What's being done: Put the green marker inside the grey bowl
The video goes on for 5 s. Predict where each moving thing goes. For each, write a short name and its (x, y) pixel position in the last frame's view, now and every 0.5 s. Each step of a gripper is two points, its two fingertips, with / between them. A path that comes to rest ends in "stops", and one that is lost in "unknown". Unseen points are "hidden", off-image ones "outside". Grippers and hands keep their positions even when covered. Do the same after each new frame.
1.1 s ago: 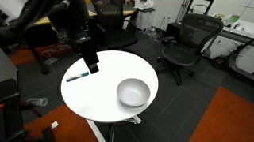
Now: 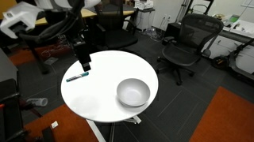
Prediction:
green marker: (77, 77) (77, 77) (77, 77) (77, 77) (77, 77) (77, 77) (77, 77) (78, 77) (78, 77) (84, 75) (98, 72)
gripper: (88, 69)/(79, 57) (77, 68)/(71, 56) (75, 68)/(70, 58) (73, 73)/(68, 64) (75, 76)/(70, 67) (78, 76)/(73, 68) (79, 78)/(74, 70) (78, 80)/(75, 74) (77, 79)/(76, 77) (83, 78)/(82, 76) (96, 74)/(95, 72)

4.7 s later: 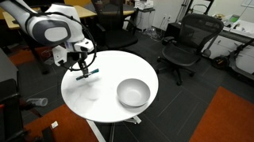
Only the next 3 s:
green marker: (87, 75) (103, 70) (117, 74) (131, 78) (136, 83) (135, 89) (133, 95)
gripper: (87, 77)/(86, 75) (101, 73)/(100, 71) (120, 71)/(119, 69) (134, 79)/(132, 77) (137, 86)/(135, 83) (140, 88)/(134, 80) (141, 88)/(134, 77)

